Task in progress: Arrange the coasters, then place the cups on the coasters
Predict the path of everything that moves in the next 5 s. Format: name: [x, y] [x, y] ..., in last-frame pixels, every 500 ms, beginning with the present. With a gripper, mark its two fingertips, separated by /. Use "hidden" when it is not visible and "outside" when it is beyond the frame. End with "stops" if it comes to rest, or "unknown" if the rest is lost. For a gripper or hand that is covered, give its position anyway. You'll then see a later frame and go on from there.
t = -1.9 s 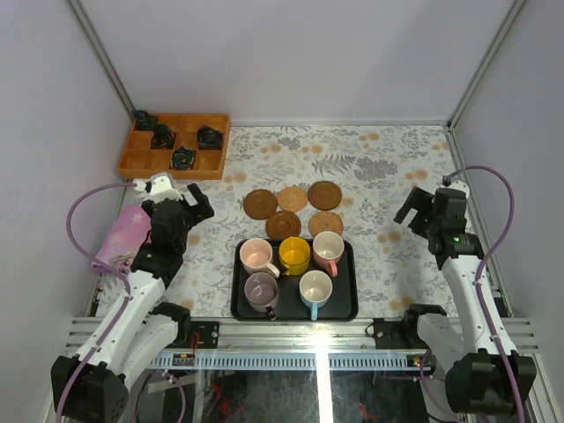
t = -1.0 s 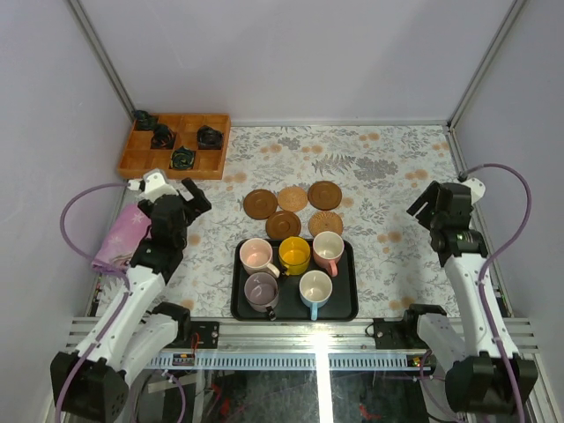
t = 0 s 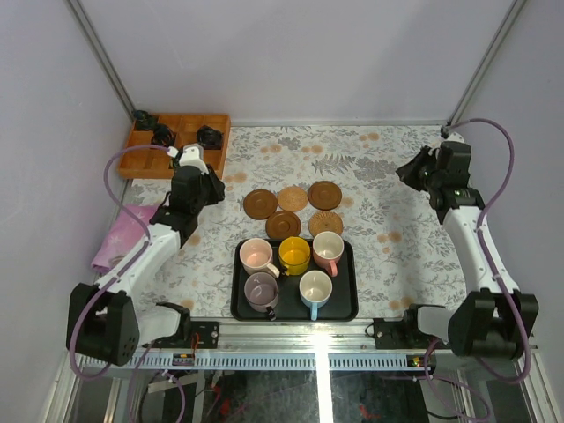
dark wooden coaster: [260, 204] [260, 204] [260, 204] hidden hidden hidden [247, 189] stops
dark wooden coaster: [283, 226] [283, 226] [283, 226] [282, 226] [274, 221] [272, 207] [274, 202] stops
light woven coaster: [293, 198] [293, 198] [293, 198] [293, 198] [293, 198] [294, 187] [296, 182] stops
dark wooden coaster: [324, 195] [324, 195] [324, 195] [324, 195] [324, 195] [324, 195] [324, 195] [324, 195] [326, 194] [333, 193] [339, 191]
light woven coaster: [325, 225] [325, 225] [326, 225] [328, 225] [344, 222] [365, 208] [367, 197] [367, 195] [367, 195] [369, 195] [373, 195]
robot's left gripper: [217, 185]/[223, 184] [261, 198]/[262, 198] [276, 217]/[277, 217] [280, 224]/[280, 224] [271, 217]/[271, 217] [265, 202]/[265, 202] [274, 196]/[274, 196] stops
robot's right gripper: [398, 170]/[398, 170] [351, 194]/[351, 194] [331, 216]/[331, 216] [323, 223]/[323, 223] [341, 218]/[341, 218] [368, 206]/[368, 206] [365, 191]/[365, 191] [357, 174]/[357, 174] [322, 196]/[322, 196] [329, 195]/[329, 195] [350, 190]/[350, 190]

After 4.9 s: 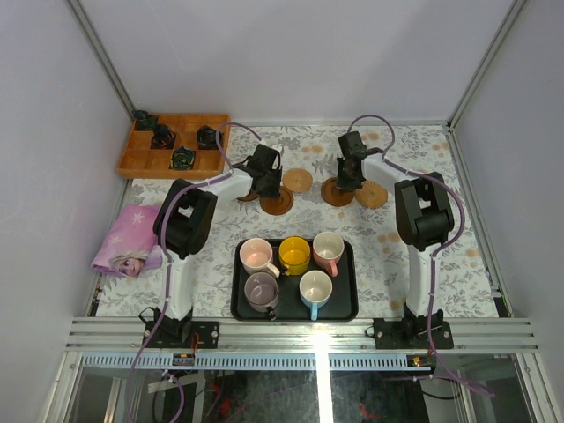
dark wooden coaster: [277, 200] [277, 199] [278, 199] [279, 199] [280, 196] [281, 191] [280, 189] [278, 187] stops
light woven coaster: [297, 181] [298, 180] [298, 179] [298, 178] [307, 184] [313, 185] stops
dark wooden coaster: [337, 191] [345, 191] stops
light woven coaster: [371, 195] [378, 194] stops
robot's left gripper: [277, 195]/[277, 195] [277, 194]/[278, 194] [278, 193]/[278, 193] [278, 193]/[278, 193] [278, 193]/[278, 193] [279, 185]/[279, 185] [275, 183]/[275, 183] [270, 181]/[271, 181] [270, 180]/[270, 180] [276, 183]/[276, 183] [278, 182]/[278, 182]
robot's right gripper: [343, 191]/[343, 191] [354, 189]/[354, 189] [325, 150]/[325, 150] [302, 181]/[302, 181] [309, 190]/[309, 190] stops

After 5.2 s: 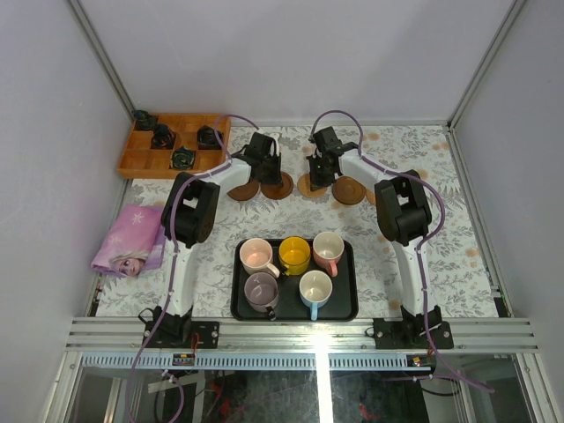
robot's left gripper: [279, 182]/[279, 182] [281, 182]/[281, 182] [276, 179]/[277, 179] [260, 194]/[264, 195] [253, 197]/[261, 197] [247, 196]/[259, 195] [247, 196]/[258, 195] [247, 198]/[258, 198] [247, 202]/[258, 202] stops
robot's right gripper: [312, 190]/[312, 190] [313, 190]/[313, 190] [318, 167]/[321, 166] [353, 201]/[355, 201] [350, 212]/[356, 212] [353, 210]/[361, 211] [354, 206]/[362, 207] [356, 203]/[364, 204] [368, 216]/[375, 217] [385, 218]/[392, 220] [381, 208]/[388, 210]

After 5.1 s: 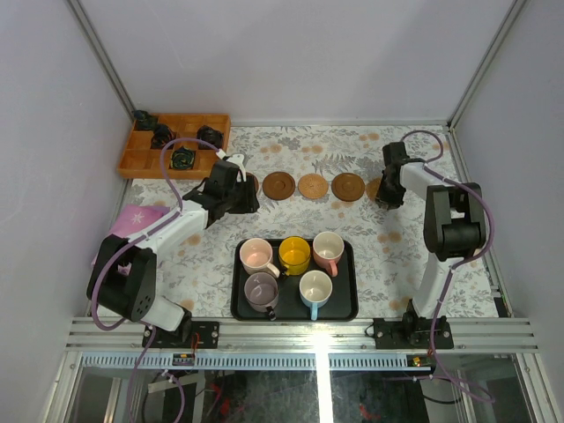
robot's left gripper: [245, 204]/[257, 204] [245, 204]/[257, 204] [245, 204]/[257, 204] [245, 204]/[257, 204] [244, 202]/[256, 202] [242, 201]/[254, 201] [241, 203]/[253, 203] [239, 200]/[252, 199] [230, 178]/[247, 179] [206, 161]/[238, 160] [200, 166]/[232, 163]
robot's right gripper: [382, 206]/[389, 208] [384, 203]/[391, 205] [385, 202]/[392, 204] [392, 184]/[392, 184] [386, 188]/[386, 188] [386, 188]/[386, 188] [386, 189]/[386, 189] [385, 178]/[391, 179] [395, 126]/[423, 133] [404, 122]/[433, 130] [375, 189]/[402, 193]

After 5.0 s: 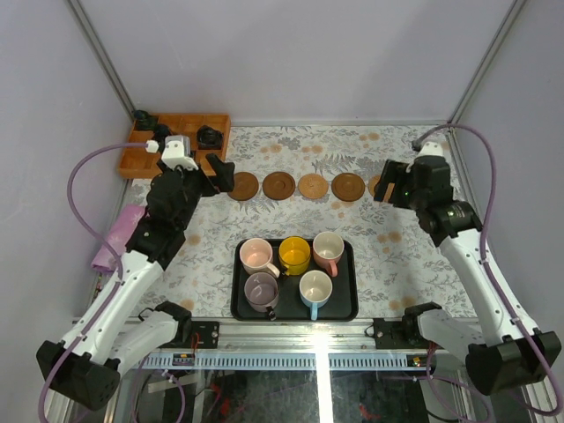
pink mug with white interior: [328, 251] [328, 251] [328, 251] [328, 251] [329, 248] [330, 247] [339, 241] [356, 213] [382, 185] [388, 177] [392, 176]
robot's left gripper: [200, 166]/[232, 162] [207, 183]/[237, 177] [209, 188]/[238, 182] [210, 190]/[239, 184] [210, 191]/[239, 185] [211, 193]/[240, 187] [212, 192]/[241, 186] [213, 190]/[241, 184] [214, 187]/[243, 181] stops
robot's right gripper: [376, 188]/[403, 192] [344, 244]/[374, 242] [326, 263]/[353, 254] [328, 265]/[349, 259] [330, 265]/[342, 261] [333, 265]/[337, 264] [343, 254]/[347, 253] [359, 223]/[363, 222] [382, 197]/[386, 197] [390, 184]/[394, 184] [391, 187]/[395, 187]

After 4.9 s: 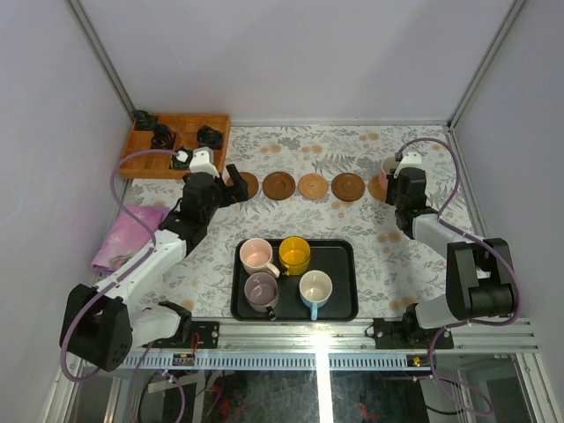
robot's left gripper: [216, 187]/[245, 181] [217, 189]/[245, 183] [217, 190]/[245, 184] [217, 190]/[246, 184] [217, 190]/[246, 184] [217, 191]/[246, 185] [217, 192]/[246, 186] [216, 193]/[244, 187] [216, 194]/[244, 188] [217, 197]/[245, 191] [219, 199]/[247, 193]
robot's right gripper: [392, 187]/[396, 187] [390, 190]/[394, 190] [389, 187]/[393, 187] [388, 187]/[392, 187] [389, 188]/[392, 188] [380, 188]/[399, 188] [382, 183]/[401, 184] [392, 180]/[413, 184] [368, 204]/[397, 207] [325, 246]/[351, 239] [311, 289]/[335, 274]

